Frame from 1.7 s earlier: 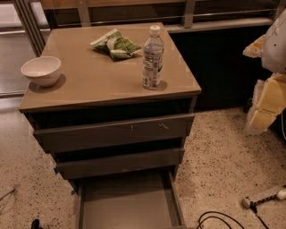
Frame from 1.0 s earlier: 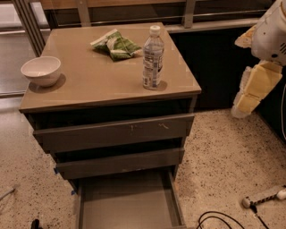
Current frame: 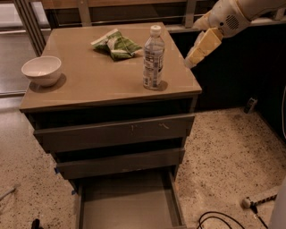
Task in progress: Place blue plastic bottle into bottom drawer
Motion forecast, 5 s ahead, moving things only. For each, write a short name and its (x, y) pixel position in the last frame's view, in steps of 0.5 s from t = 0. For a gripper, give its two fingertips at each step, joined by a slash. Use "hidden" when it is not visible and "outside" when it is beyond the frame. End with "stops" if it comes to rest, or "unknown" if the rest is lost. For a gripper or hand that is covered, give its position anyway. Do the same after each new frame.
clear plastic bottle with white cap: (153, 59) (153, 59) (153, 59) (153, 59) (153, 59) (153, 59) (153, 59) (153, 59) (153, 60) (154, 62) (157, 65)
robot gripper with yellow fingers: (189, 65)/(194, 25) (187, 63)/(195, 22) (179, 63)/(187, 21) (167, 63)/(176, 23) (156, 64)/(164, 24) (152, 66)/(159, 30) (148, 64)/(156, 34) (147, 59)/(152, 41) (147, 61)/(152, 42) (147, 63)/(153, 44) (151, 68)/(156, 44)

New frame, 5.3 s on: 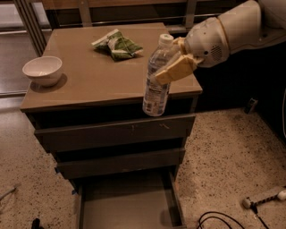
clear plastic bottle with white cap: (159, 76) (157, 89) (158, 120) (157, 144) (155, 156) (158, 157) (160, 159) (156, 168) (151, 176) (152, 185) (152, 187)
robot gripper with yellow fingers: (154, 80)/(159, 54) (152, 93)/(156, 68) (154, 124)/(155, 101) (153, 148)/(151, 126) (151, 161)/(149, 140) (155, 163)/(152, 143) (157, 165)/(154, 146) (153, 174)/(149, 156) (149, 183)/(145, 165) (150, 191)/(146, 174) (150, 193)/(146, 177)

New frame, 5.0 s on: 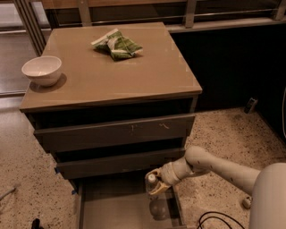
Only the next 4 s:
clear plastic bottle with white cap: (152, 187) (151, 193) (150, 197) (149, 201) (148, 204) stops
robot gripper with yellow fingers: (150, 193)/(146, 177) (149, 199)/(145, 182) (148, 201)/(145, 185) (148, 205)/(144, 189) (147, 209)/(143, 192) (146, 211)/(143, 194) stops

